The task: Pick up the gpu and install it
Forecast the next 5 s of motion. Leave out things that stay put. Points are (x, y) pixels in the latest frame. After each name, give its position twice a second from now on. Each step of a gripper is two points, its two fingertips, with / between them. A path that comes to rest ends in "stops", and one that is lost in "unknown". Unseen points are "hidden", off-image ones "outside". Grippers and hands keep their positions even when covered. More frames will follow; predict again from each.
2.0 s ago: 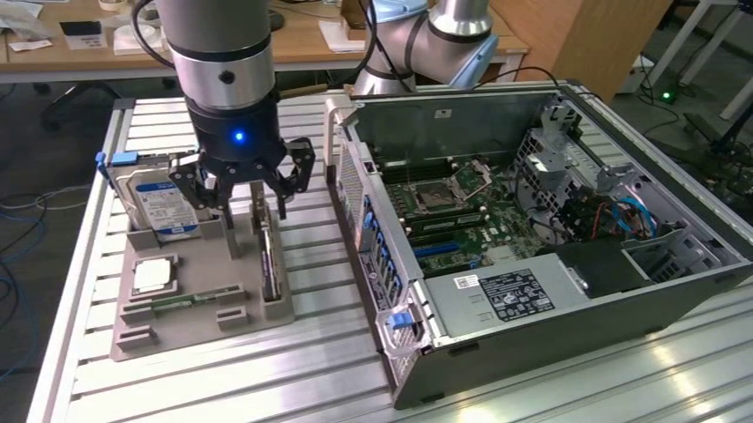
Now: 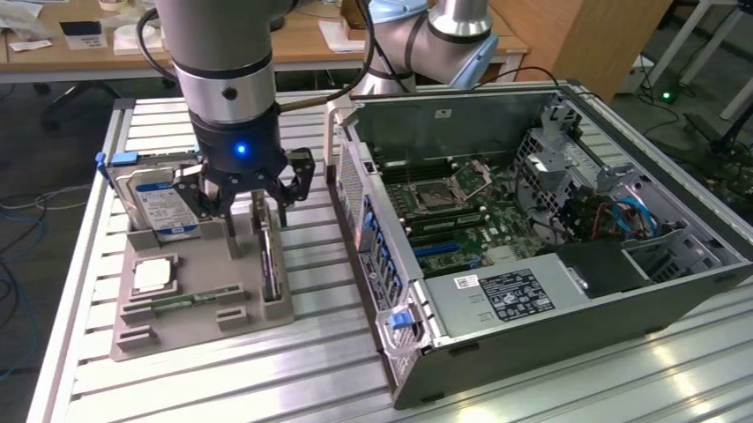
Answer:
gripper: (280, 222)/(233, 231) (280, 223)/(233, 231) (280, 225)/(234, 233) (280, 225)/(234, 234) (280, 227)/(234, 236) (280, 229)/(235, 238) (280, 229)/(235, 239) (281, 231)/(235, 241) (281, 236)/(236, 245) (282, 240)/(237, 249) (282, 242)/(238, 250)

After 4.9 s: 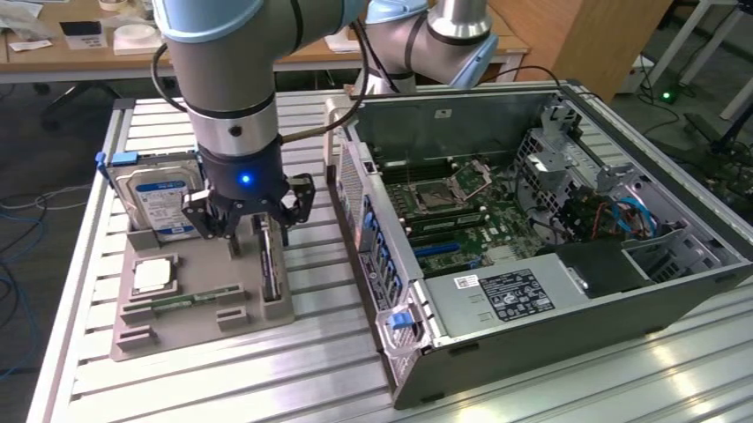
gripper: (282, 242)/(238, 250) (282, 242)/(238, 250) (282, 246)/(239, 253) (282, 246)/(239, 254) (283, 249)/(240, 256) (283, 253)/(241, 260) (283, 255)/(241, 262) (285, 255)/(243, 262) (285, 256)/(244, 263) stops

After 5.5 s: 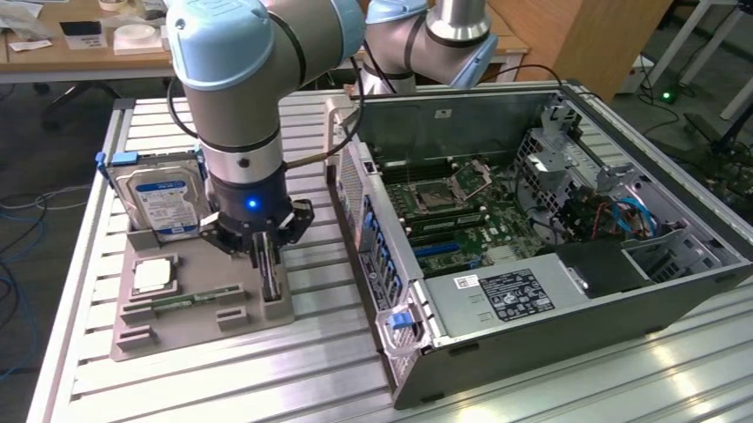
graphics card: (267, 255) (267, 255) (267, 255) (267, 255) (267, 255) (267, 254) (267, 250) (266, 246) (266, 242) (265, 234) (263, 227)
gripper: (278, 259)/(252, 264) (275, 260)/(255, 264) (275, 260)/(257, 264) (274, 261)/(260, 263) (274, 261)/(260, 263) (274, 260)/(260, 262) (273, 255)/(259, 257) (273, 250)/(258, 253) (272, 246)/(258, 249) (272, 242)/(257, 245) (271, 238)/(256, 240)

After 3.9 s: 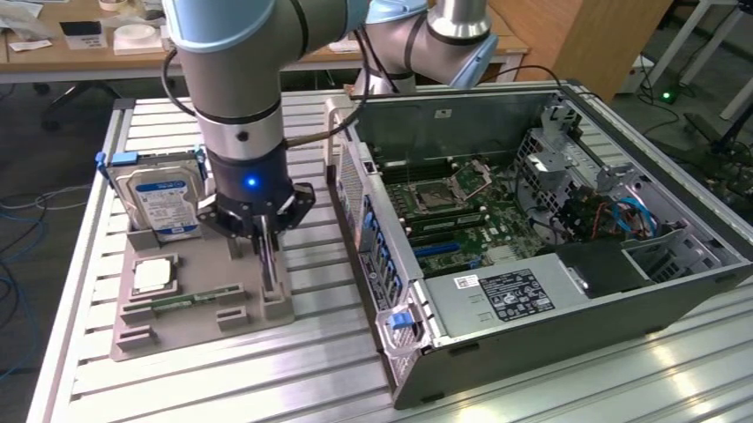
graphics card: (266, 243) (265, 236) (264, 228) (263, 221) (261, 213) (260, 206) (259, 198) (257, 190) (256, 183) (255, 174) (254, 166)
gripper: (272, 247)/(258, 249) (272, 243)/(257, 245) (271, 239)/(256, 241) (271, 234)/(256, 236) (268, 217)/(253, 219) (268, 210)/(251, 212) (267, 204)/(250, 206) (266, 197)/(249, 199) (265, 189)/(248, 192) (264, 182)/(246, 184) (263, 174)/(245, 176)

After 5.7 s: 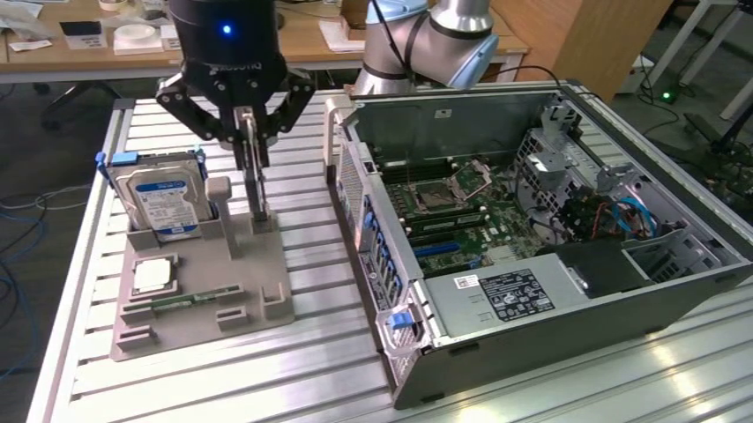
graphics card: (252, 154) (251, 145) (250, 136) (248, 128) (247, 119) (246, 114) (248, 112) (257, 111) (267, 110) (278, 108) (288, 107)
gripper: (262, 162)/(243, 164) (260, 153)/(241, 155) (259, 144)/(240, 146) (258, 135)/(238, 137) (257, 126)/(237, 128) (256, 120)/(236, 122) (258, 120)/(237, 121) (266, 119)/(246, 121) (276, 119)/(256, 120) (286, 118)/(266, 119) (295, 117)/(275, 119)

